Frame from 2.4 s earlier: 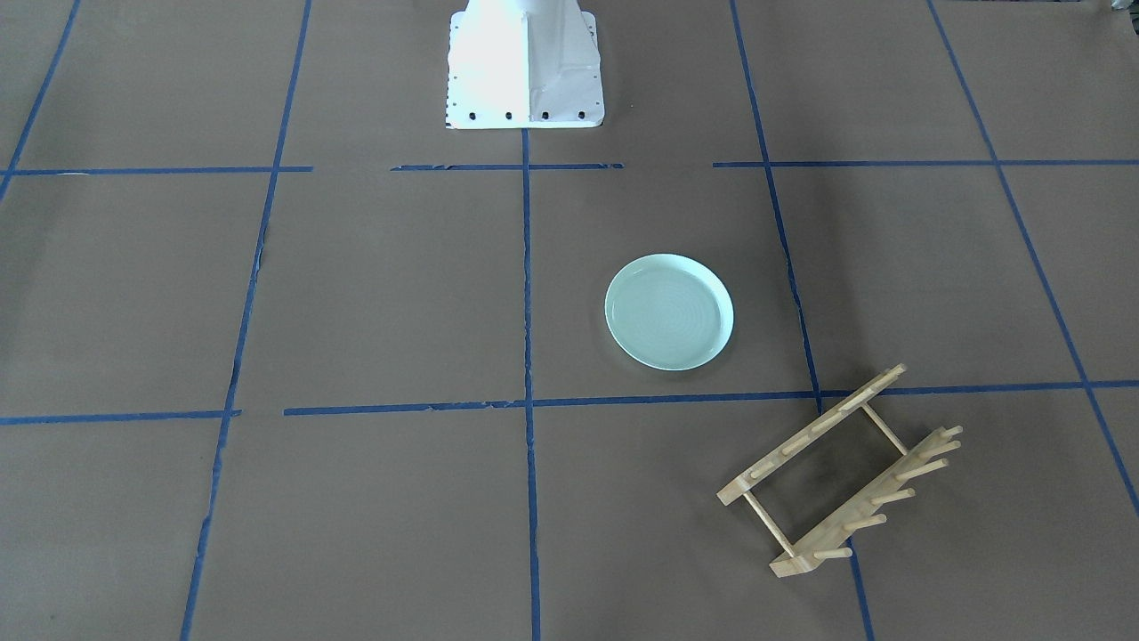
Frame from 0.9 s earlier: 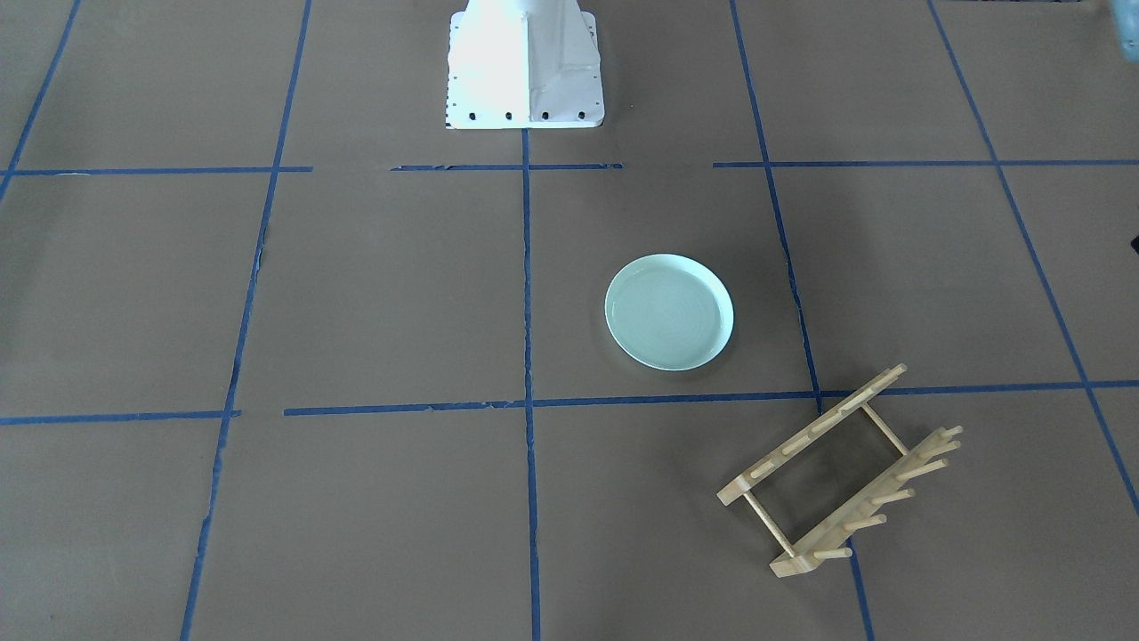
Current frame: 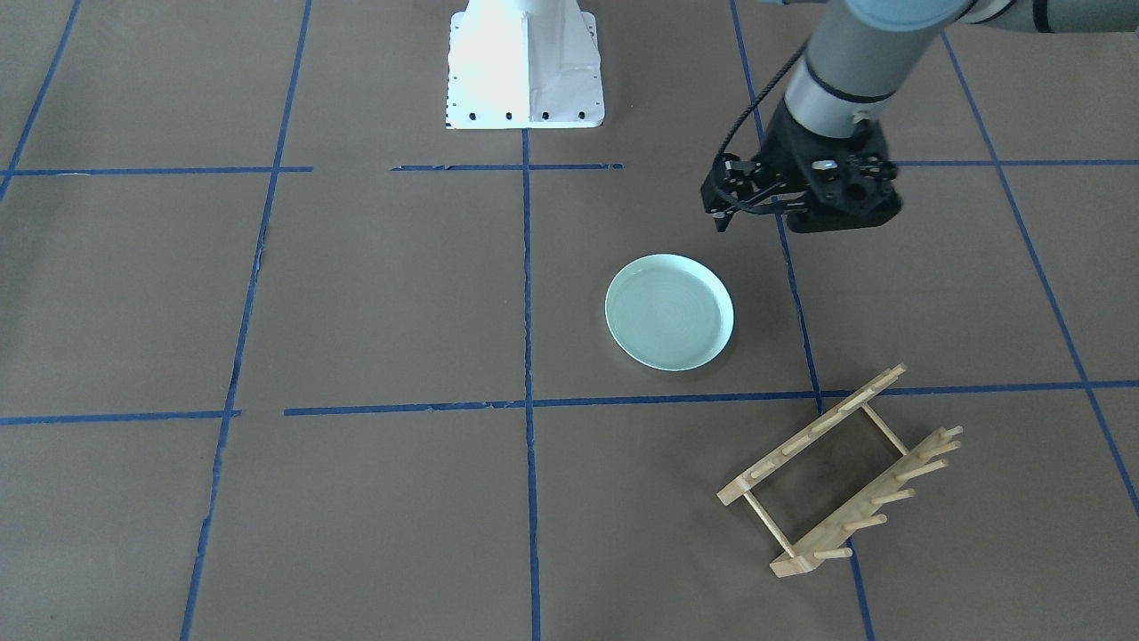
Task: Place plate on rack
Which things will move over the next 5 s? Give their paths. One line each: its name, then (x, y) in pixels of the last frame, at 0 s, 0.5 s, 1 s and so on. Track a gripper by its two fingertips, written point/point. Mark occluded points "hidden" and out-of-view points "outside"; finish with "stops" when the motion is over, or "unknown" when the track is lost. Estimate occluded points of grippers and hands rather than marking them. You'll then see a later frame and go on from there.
pale green plate: (669, 312) (669, 312) (669, 312) (669, 312) (669, 312) (669, 312) (671, 312) (673, 312) (674, 306) (673, 292) (673, 278)
robot's left gripper: (799, 218)/(723, 225) (703, 258)/(635, 270) (665, 301)/(603, 313) (653, 318)/(596, 328) (644, 319)/(592, 328) (638, 317)/(594, 325) (629, 319)/(600, 324) (617, 321)/(607, 322) (616, 320)/(607, 322) (611, 317)/(608, 318) (615, 283)/(613, 283)

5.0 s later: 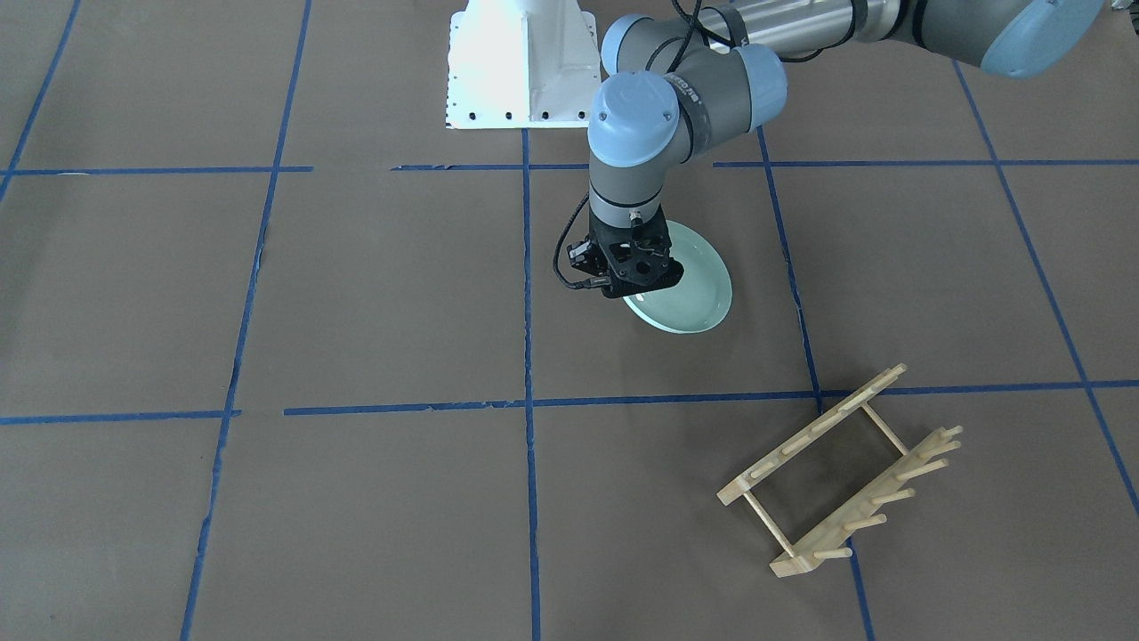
pale green plate: (673, 278) (732, 262) (786, 235) (830, 212) (850, 214) (870, 216) (888, 252) (904, 313) (921, 373) (922, 416) (912, 446)
robot's left gripper: (616, 280)/(614, 281) (657, 253)/(655, 254) (732, 230)/(730, 230) (769, 186)/(767, 186) (796, 158)/(794, 158) (847, 142)/(846, 140) (908, 187)/(907, 186) (957, 252)/(956, 251) (936, 316)/(936, 315) (923, 372)/(922, 371) (916, 419)/(916, 418)

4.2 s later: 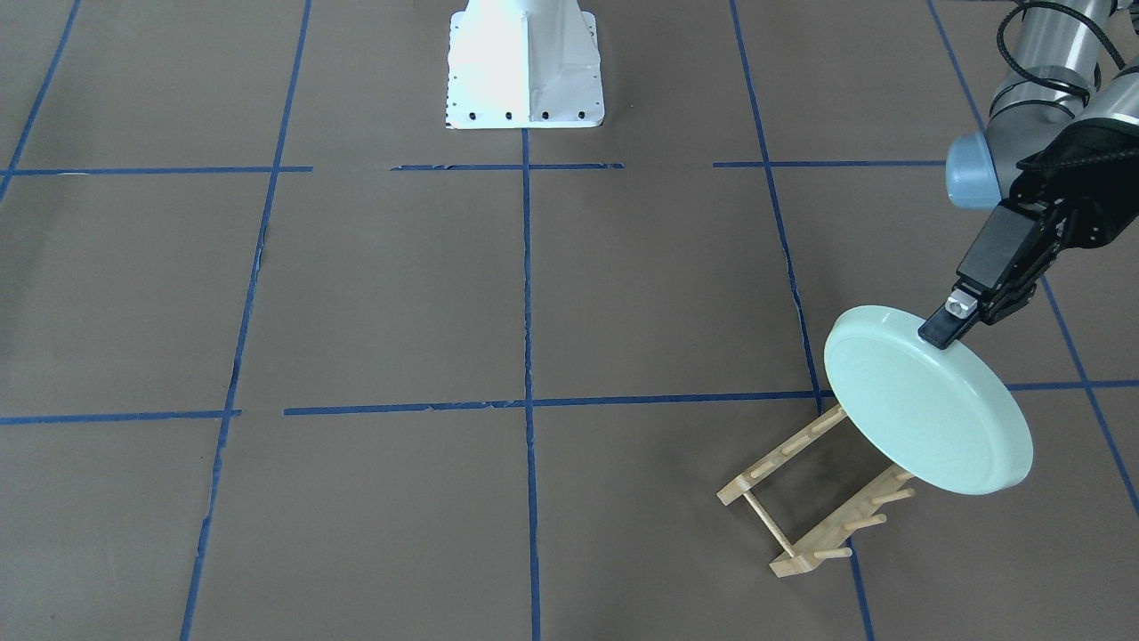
pale green plate: (927, 399) (918, 429) (908, 459) (894, 475) (876, 480) (858, 485) (842, 488) (843, 489) (843, 490) (836, 492) (830, 494)
robot's left gripper: (930, 342)/(930, 341) (918, 395)/(918, 394) (909, 428)/(909, 427) (884, 438)/(884, 438) (867, 446)/(867, 445) (851, 453)/(851, 452) (835, 457)/(835, 456) (834, 460)/(833, 460) (838, 464)/(835, 461) (853, 462)/(838, 448) (887, 471)/(862, 452)

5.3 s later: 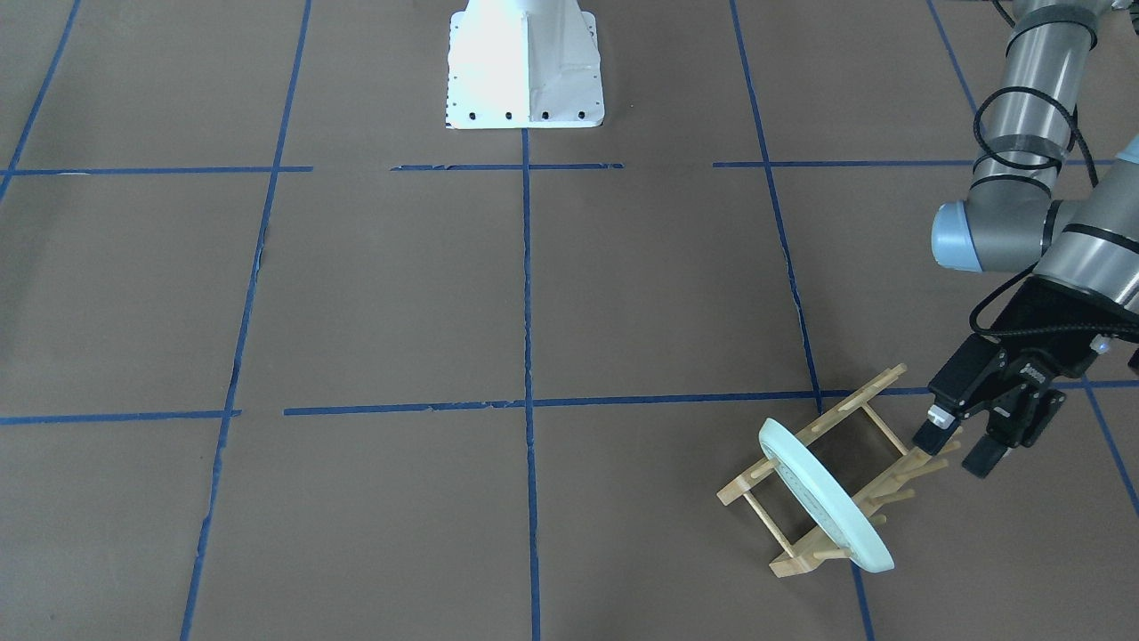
robot's left gripper: (961, 475)/(917, 452) (1089, 423)/(1016, 402) (1117, 351)/(1037, 336) outside/(1087, 320) outside outside outside outside stops

